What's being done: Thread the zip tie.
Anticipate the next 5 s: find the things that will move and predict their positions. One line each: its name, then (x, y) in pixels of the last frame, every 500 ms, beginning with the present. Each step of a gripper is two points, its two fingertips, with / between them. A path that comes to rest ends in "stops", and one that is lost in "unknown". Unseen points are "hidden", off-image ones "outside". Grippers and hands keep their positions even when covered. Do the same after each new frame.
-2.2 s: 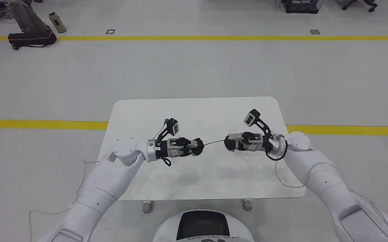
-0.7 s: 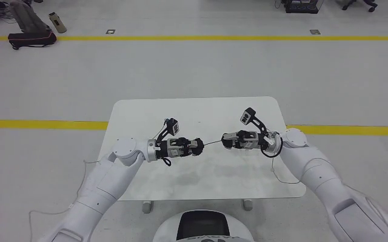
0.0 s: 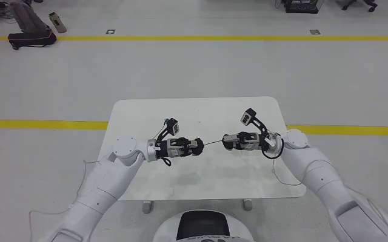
black zip tie: (213, 142) (214, 142) (214, 142) (213, 140) (211, 139) (207, 139) (205, 140) stops
robot's left gripper: (203, 145)/(203, 144) (203, 145)/(203, 144) (200, 153)/(200, 136) (200, 154)/(200, 133) (203, 153)/(202, 132) (207, 151)/(206, 131) (208, 151)/(207, 130) (207, 151)/(207, 131) (208, 152)/(207, 132) stops
robot's right gripper: (223, 138)/(222, 141) (223, 139)/(223, 139) (224, 137)/(224, 138) (223, 135)/(223, 135) (223, 135)/(222, 135) (218, 135)/(218, 135) (216, 137)/(215, 137) stops

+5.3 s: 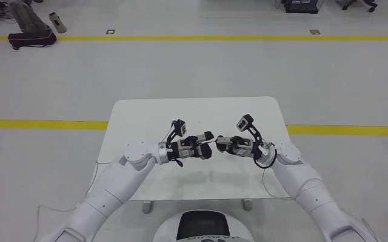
black zip tie: (205, 143) (205, 144) (205, 145) (204, 146) (203, 146) (203, 146) (202, 146) (199, 143) (196, 139) (193, 136) (190, 134)
robot's left gripper: (210, 151)/(210, 134) (211, 150)/(212, 137) (211, 148)/(211, 139) (211, 148)/(212, 142) (211, 146)/(211, 143) (212, 145)/(212, 143) (212, 144)/(212, 144) (211, 143)/(211, 143) (210, 144)/(210, 144) (202, 133)/(202, 133) (199, 131)/(199, 131)
robot's right gripper: (216, 140)/(215, 140) (215, 142)/(215, 142) (215, 143)/(215, 143) (214, 145)/(214, 145) (214, 144)/(214, 144) (213, 144)/(213, 144) (213, 144)/(213, 144) (216, 140)/(215, 143) (232, 129)/(221, 148) (234, 133)/(246, 143) (237, 131)/(258, 135)

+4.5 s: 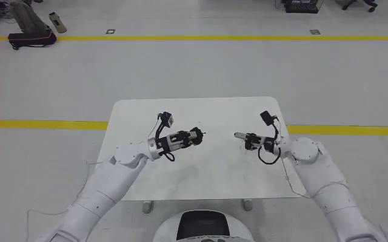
robot's right gripper: (234, 133)/(246, 143) (237, 131)/(258, 135) (238, 129)/(263, 132) (239, 129)/(267, 128) (235, 134)/(263, 137) (233, 136)/(260, 139) (231, 136)/(258, 141) (230, 139)/(257, 143) (231, 139)/(258, 144) (239, 142)/(253, 144) (239, 139)/(253, 142)

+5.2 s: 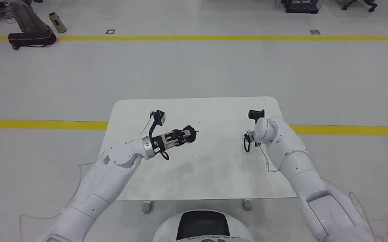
black zip tie: (247, 144) (247, 144) (247, 144) (247, 144) (247, 144) (247, 144) (249, 140) (250, 134) (252, 123) (248, 118) (249, 111)
robot's right gripper: (243, 139)/(256, 141) (246, 144)/(255, 146) (246, 146)/(254, 147) (248, 146)/(253, 147) (249, 146)/(253, 147) (251, 147)/(251, 147) (252, 142)/(252, 142) (253, 135)/(254, 135) (250, 122)/(251, 122) (247, 115)/(247, 115) (245, 114)/(245, 114)

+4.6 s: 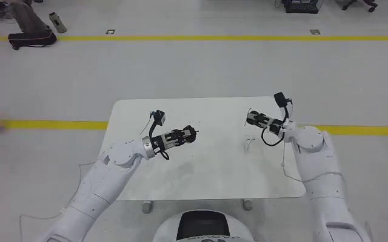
black zip tie: (186, 134) (186, 134) (186, 134) (186, 134) (186, 134) (186, 134) (186, 134) (186, 134) (186, 134) (187, 135) (196, 138)
black zip tie: (247, 117) (250, 110) (252, 105) (254, 104) (258, 106) (261, 107) (259, 111) (255, 111) (248, 113) (241, 115) (237, 117)
robot's left gripper: (195, 131)/(195, 131) (195, 131)/(195, 131) (195, 131)/(195, 131) (195, 131)/(195, 131) (195, 131)/(195, 131) (195, 131)/(195, 131) (195, 131)/(195, 131) (195, 131)/(195, 131) (195, 131)/(195, 131) (195, 131)/(195, 131) (205, 137)/(205, 137)
robot's right gripper: (246, 115)/(246, 115) (246, 113)/(246, 113) (253, 102)/(253, 102) (255, 100)/(255, 100) (254, 103)/(254, 104) (262, 105)/(261, 105) (260, 108)/(260, 108) (255, 109)/(255, 109) (245, 111)/(245, 111) (241, 112)/(241, 112) (236, 116)/(236, 116)

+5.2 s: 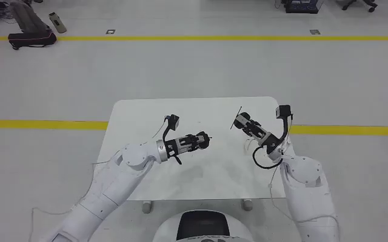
black zip tie: (200, 140) (199, 139) (199, 138) (199, 137) (199, 136) (197, 134) (193, 131) (192, 132) stops
black zip tie: (236, 118) (236, 116) (231, 118) (226, 121) (224, 120) (223, 119) (222, 119) (220, 119) (218, 120) stops
robot's left gripper: (208, 138)/(208, 137) (208, 136)/(208, 136) (206, 133)/(206, 132) (207, 133)/(207, 133) (208, 132)/(208, 132) (207, 132)/(207, 132) (200, 127)/(200, 127) (200, 128)/(200, 128) stops
robot's right gripper: (236, 116)/(236, 116) (235, 115)/(235, 115) (227, 120)/(227, 120) (227, 119)/(227, 119) (223, 119)/(223, 119) (222, 117)/(222, 117) (221, 117)/(221, 117) (218, 119)/(218, 119) (217, 118)/(217, 118) (214, 119)/(214, 119) (214, 118)/(214, 118)

